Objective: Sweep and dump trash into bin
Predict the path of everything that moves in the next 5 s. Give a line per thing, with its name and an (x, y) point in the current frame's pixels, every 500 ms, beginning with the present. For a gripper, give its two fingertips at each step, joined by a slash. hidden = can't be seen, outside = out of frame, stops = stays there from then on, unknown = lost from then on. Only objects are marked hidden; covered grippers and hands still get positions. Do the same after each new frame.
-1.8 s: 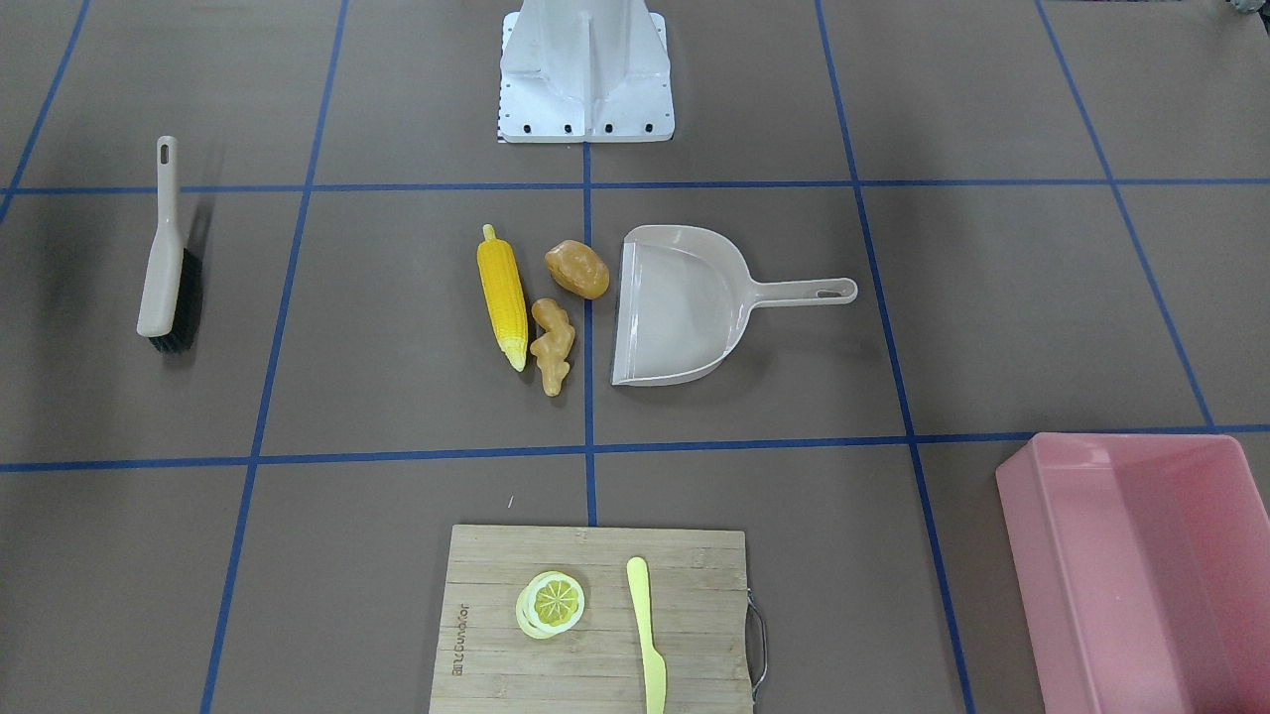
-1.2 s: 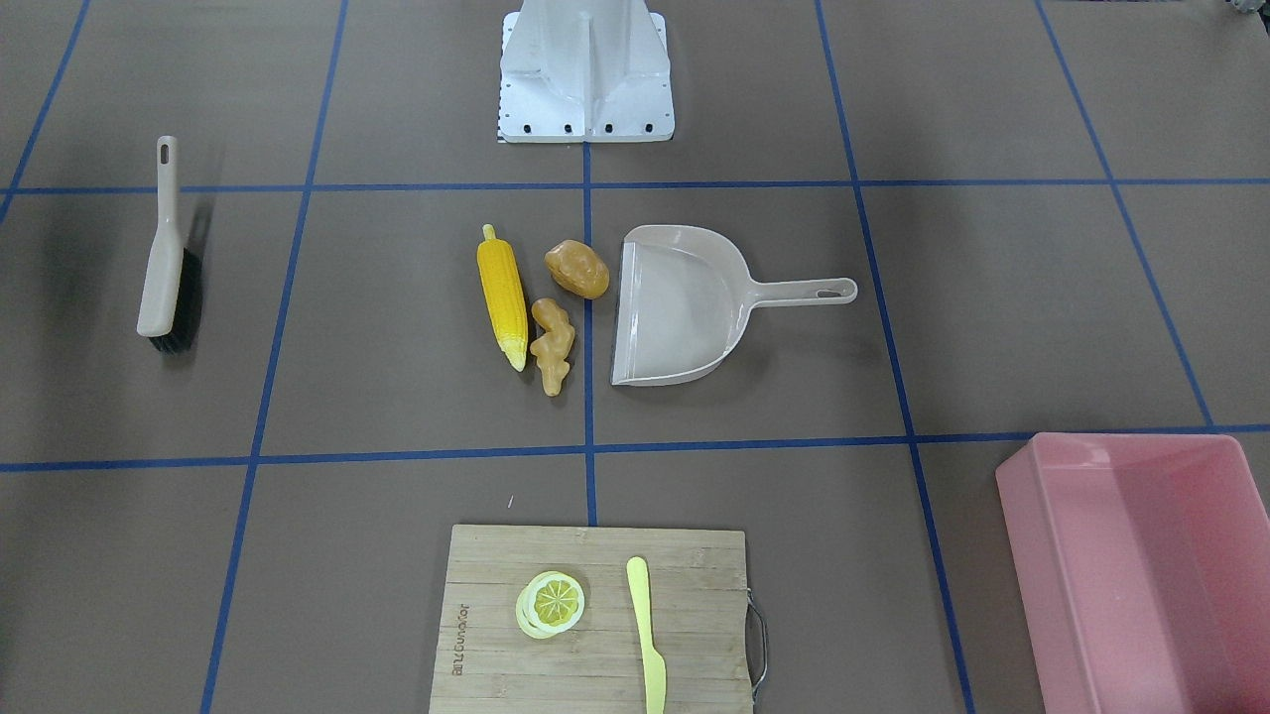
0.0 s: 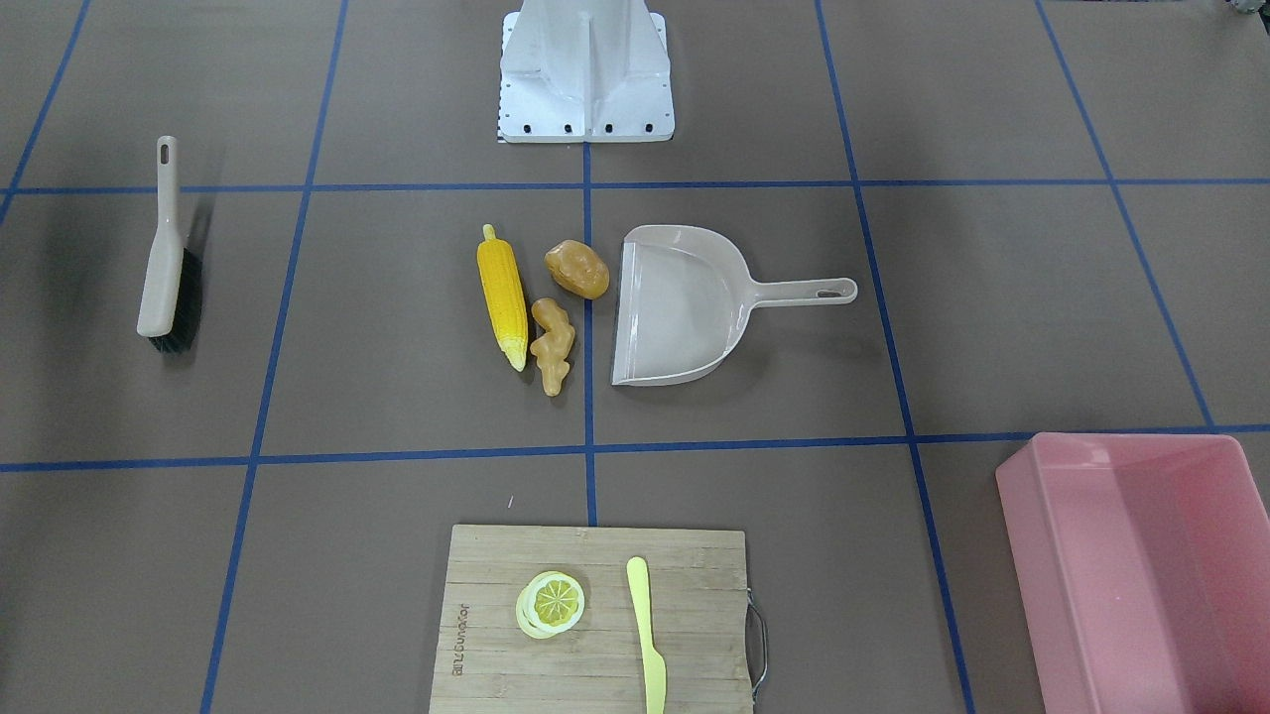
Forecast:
white hand brush with black bristles: (169, 262) (169, 262) (169, 262) (169, 262) (169, 262) (169, 262) (169, 262) (169, 262) (169, 262) (169, 262) (212, 258)
robot's left gripper: outside outside outside/(1233, 236) (1121, 294)/(1050, 226) (976, 273)/(928, 201) (891, 217)/(854, 143) (858, 193)/(825, 117) (872, 264)/(853, 196) (851, 325)/(837, 265) (808, 333)/(799, 276) (779, 340)/(770, 283)
robot's right gripper: outside outside outside (75, 249)/outside (139, 208)/(72, 207) (203, 197)/(137, 194) (190, 183)/(121, 182) (204, 179)/(136, 180) (207, 178)/(146, 179) (194, 181)/(174, 181) (202, 179)/(183, 181)

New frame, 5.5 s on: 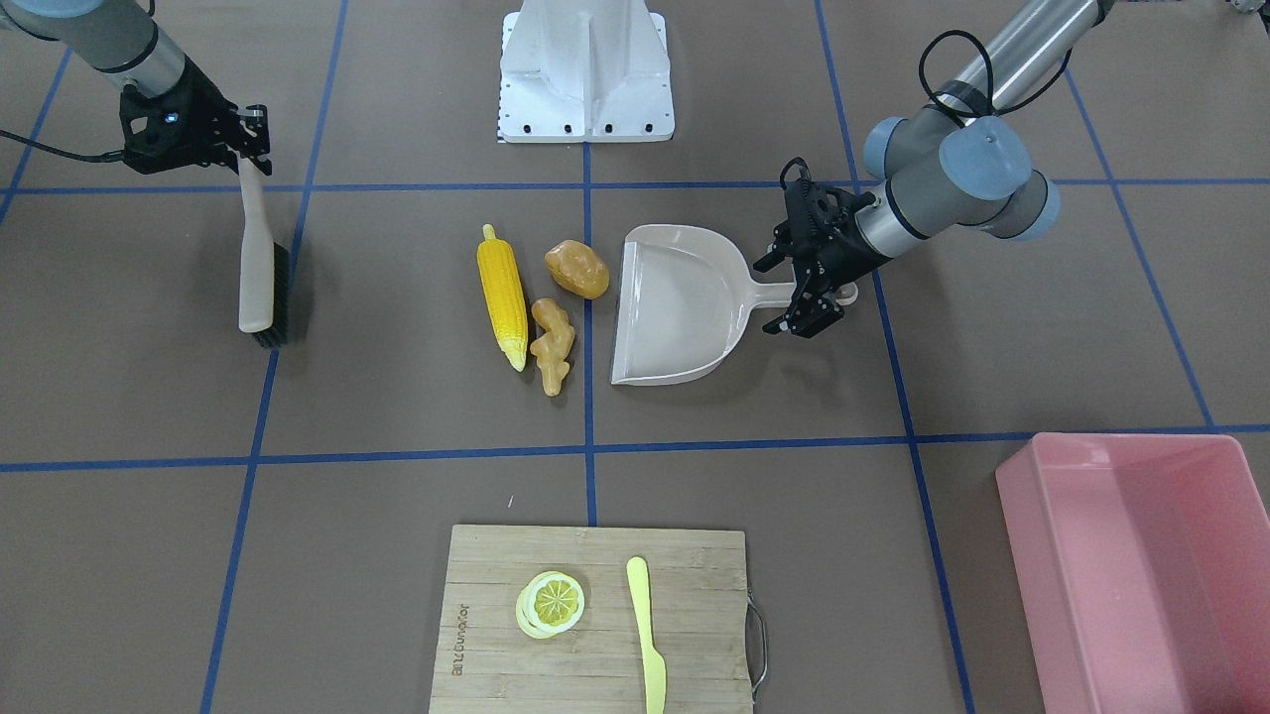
white hand brush with black bristles: (260, 254) (338, 251) (414, 248) (452, 256) (484, 262) (509, 266) (528, 270) (530, 272) (539, 275) (564, 279) (594, 278)
yellow corn cob: (502, 298) (502, 298) (502, 297) (508, 296) (521, 295) (544, 293) (562, 292) (563, 292) (572, 290) (603, 286) (623, 282)
brown potato: (577, 268) (577, 268) (577, 268) (577, 268) (581, 267) (590, 266) (598, 266) (601, 264) (612, 262) (641, 254) (659, 256)
tan ginger root: (552, 345) (552, 345) (552, 345) (552, 345) (560, 345) (580, 346) (596, 347) (598, 347) (609, 350) (642, 358) (662, 357)
robot's right gripper: (270, 175)/(252, 179) (336, 174)/(317, 178) (415, 170)/(396, 173) (457, 178)/(438, 181) (487, 186)/(468, 189) (510, 195)/(492, 197) (526, 192)/(507, 195) (523, 195)/(504, 199) (529, 197)/(510, 201) (557, 203)/(539, 207) (583, 208)/(564, 212)

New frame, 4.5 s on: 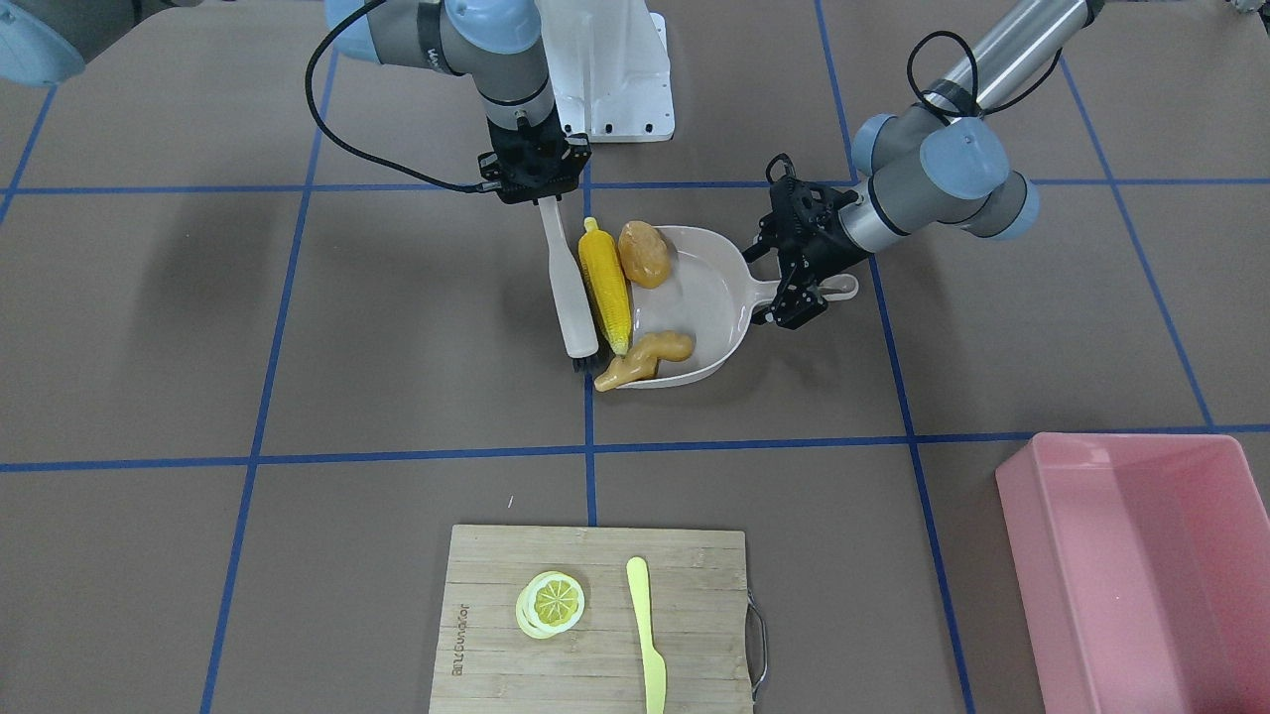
white hand brush with black bristles: (566, 280) (597, 278) (629, 276) (618, 280) (596, 285) (480, 294) (350, 303) (221, 312) (162, 317) (117, 322) (72, 326)
white dustpan: (702, 303) (702, 303) (702, 303) (702, 303) (702, 303) (699, 302) (695, 301) (691, 300) (697, 309) (705, 320) (713, 331)
yellow corn cob: (605, 286) (624, 282) (643, 278) (648, 277) (649, 276) (644, 272) (639, 268) (634, 264) (637, 274) (643, 287) (648, 299)
brown potato: (643, 254) (661, 256) (679, 257) (683, 258) (683, 258) (679, 256) (674, 253) (669, 250) (674, 259) (680, 269) (685, 280)
tan ginger root: (645, 359) (664, 357) (683, 355) (687, 355) (687, 355) (684, 353) (682, 350) (679, 347) (688, 356) (699, 366) (710, 377)
robot's left gripper: (752, 320)/(744, 263) (752, 321)/(744, 264) (752, 321)/(744, 264) (752, 321)/(744, 264) (752, 321)/(744, 264) (752, 321)/(744, 264) (750, 319)/(742, 266) (744, 310)/(739, 281) (740, 306)/(737, 286) (743, 305)/(738, 285) (774, 327)/(766, 308)
robot's right gripper: (559, 204)/(541, 207) (585, 207)/(566, 212) (612, 203)/(594, 208) (631, 199)/(613, 205) (584, 198)/(565, 204) (527, 185)/(507, 190) (411, 202)/(390, 204) (244, 221)/(222, 223) (137, 221)/(114, 221) (106, 231)/(85, 230) (101, 231)/(81, 231)

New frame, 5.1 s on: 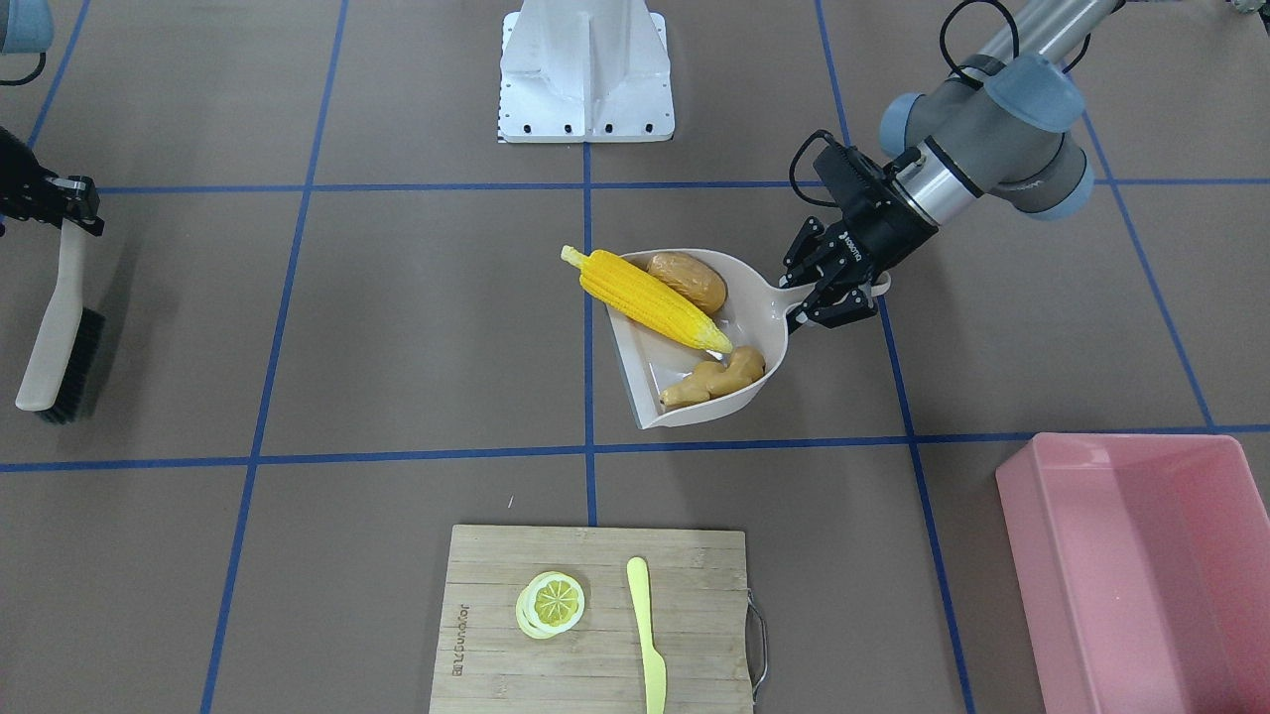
white dustpan: (714, 333) (729, 364) (835, 393) (951, 422) (1042, 435) (1080, 427) (1095, 413) (1128, 418) (1053, 389) (958, 353) (863, 318)
yellow corn cob: (649, 301) (663, 341) (823, 474) (999, 617) (891, 681) (807, 688) (823, 681) (841, 677) stops
brown potato: (687, 282) (688, 305) (806, 350) (937, 396) (1032, 417) (1081, 427) (1105, 453) (1110, 528) (1105, 543) (1098, 547) (1091, 551)
tan ginger root: (712, 379) (759, 411) (877, 439) (1002, 466) (1095, 480) (1136, 477) (1153, 493) (1182, 609) (1188, 633) (1189, 641) (1190, 649)
robot's left gripper: (779, 331)/(769, 312) (794, 341)/(777, 320) (832, 335)/(811, 318) (954, 360)/(932, 348) (1042, 363)/(1024, 355) (1051, 356)/(1039, 351) (1069, 339)/(1071, 343) (1083, 334)/(1096, 342) (1047, 296)/(1045, 287) (964, 261)/(943, 237) (919, 272)/(897, 248)
robot's right gripper: (100, 231)/(80, 231) (98, 232)/(78, 232) (96, 232)/(76, 232) (96, 232)/(74, 232) (103, 230)/(60, 230) (96, 226)/(28, 227) (67, 224)/outside outside outside outside outside

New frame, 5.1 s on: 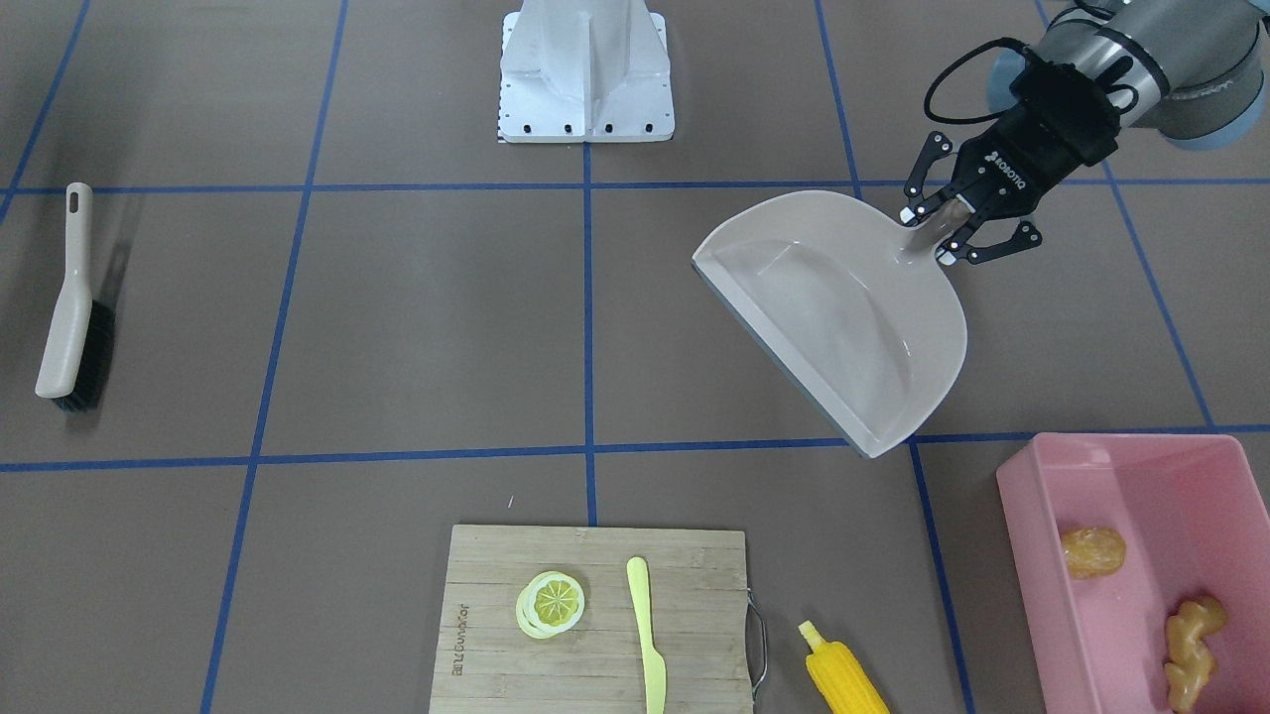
white dustpan: (845, 311) (782, 293) (749, 284) (734, 282) (718, 280) stops
robot's left gripper: (910, 275)/(888, 252) (845, 288)/(832, 268) (812, 292)/(807, 272) (783, 293)/(781, 274) (769, 287)/(767, 267) (772, 291)/(768, 256) (836, 279)/(819, 223) (1044, 327)/(982, 274) (1176, 333)/(1085, 293) (1249, 298)/(1163, 273) outside

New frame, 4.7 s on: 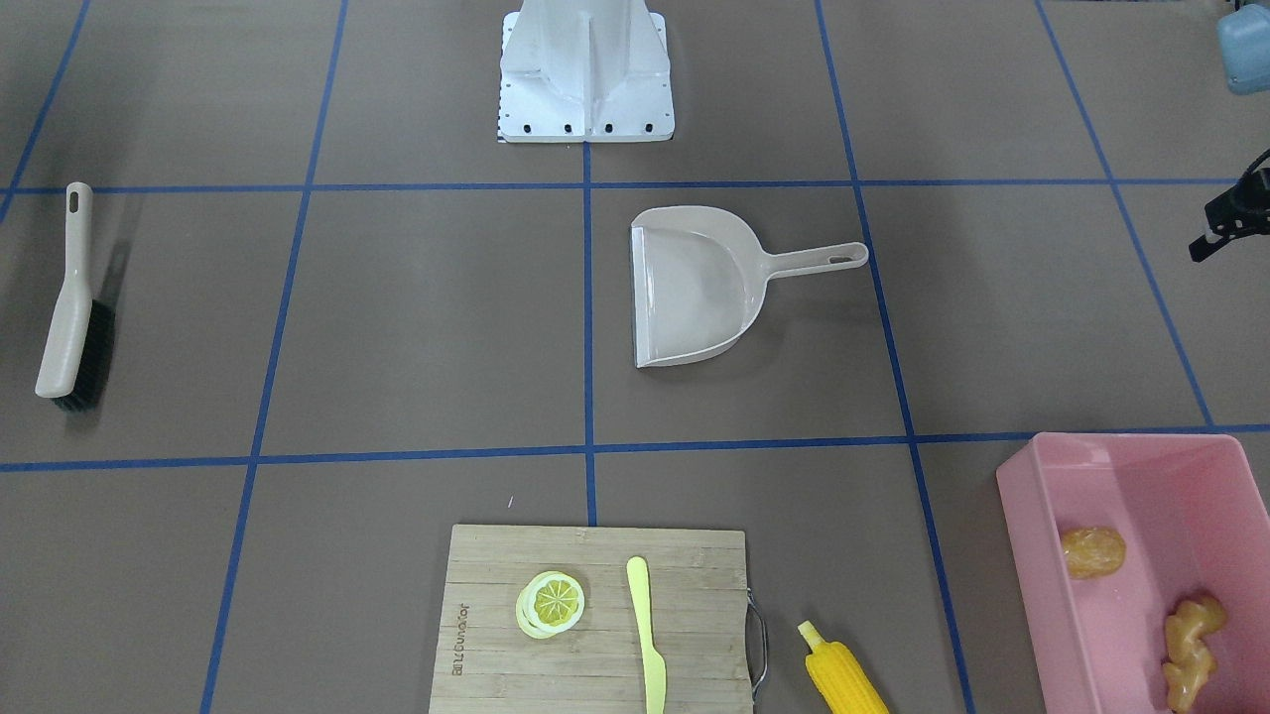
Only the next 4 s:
robot's left gripper: outside/(1199, 253) outside outside outside outside stops

